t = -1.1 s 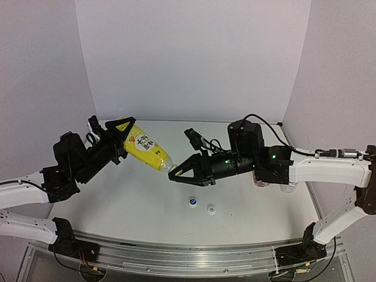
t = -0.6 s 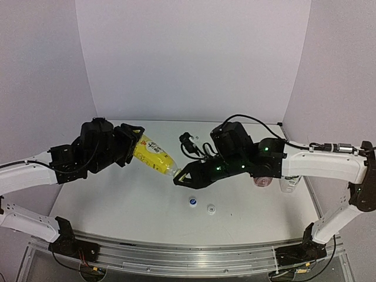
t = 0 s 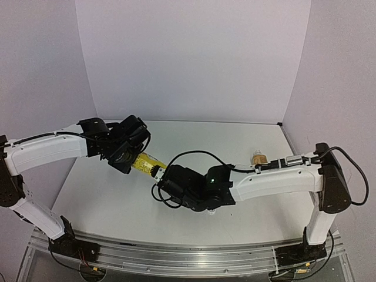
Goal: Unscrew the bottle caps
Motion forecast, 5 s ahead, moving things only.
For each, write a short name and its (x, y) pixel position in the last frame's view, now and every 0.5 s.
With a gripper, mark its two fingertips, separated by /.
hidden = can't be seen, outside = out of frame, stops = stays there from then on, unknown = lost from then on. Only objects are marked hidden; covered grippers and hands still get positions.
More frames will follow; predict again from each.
yellow-labelled plastic bottle: (148, 164) (148, 166) (142, 161) (143, 161) (143, 164) (142, 167) (141, 167) (141, 164) (146, 167) (158, 169) (167, 165)
yellow bottle cap: hidden hidden (174, 175) hidden hidden (243, 216) (238, 216) stops
robot's left gripper: (128, 164)/(136, 149) (130, 165)/(137, 149) (126, 161)/(130, 144) (124, 155)/(129, 139) (127, 153)/(134, 140) (127, 154)/(135, 142) (125, 153)/(134, 141) (125, 151)/(133, 138) (130, 166)/(131, 148) (154, 169)/(154, 151) (163, 168)/(163, 149)
robot's right gripper: (179, 185)/(182, 178) (179, 187)/(183, 180) (181, 192)/(185, 185) (201, 183)/(206, 179) (231, 197)/(237, 195) (240, 219)/(245, 218) (234, 220)/(240, 218) (228, 217)/(244, 212) (215, 193)/(224, 176) (179, 187)/(182, 161) (175, 181)/(174, 150)

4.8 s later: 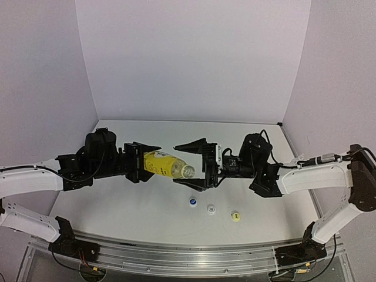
yellow-labelled plastic bottle: (164, 164) (170, 166) (168, 166) (168, 164) (203, 147) (229, 158) (236, 166) (232, 166) (230, 167) stops
robot's left gripper: (159, 168)/(159, 149) (166, 169)/(166, 150) (166, 170)/(166, 151) (164, 174)/(162, 142) (149, 181)/(156, 152) (118, 158)/(142, 144) (110, 153)/(135, 144) (111, 149)/(136, 140) stops
robot's right gripper: (175, 179)/(177, 149) (174, 185)/(171, 156) (169, 179)/(168, 159) (165, 176)/(166, 157) (177, 142)/(185, 131) (233, 137)/(243, 136) (228, 144)/(237, 143) (226, 147)/(235, 145) (225, 150)/(233, 148) (223, 152)/(234, 148) (219, 154)/(236, 148)

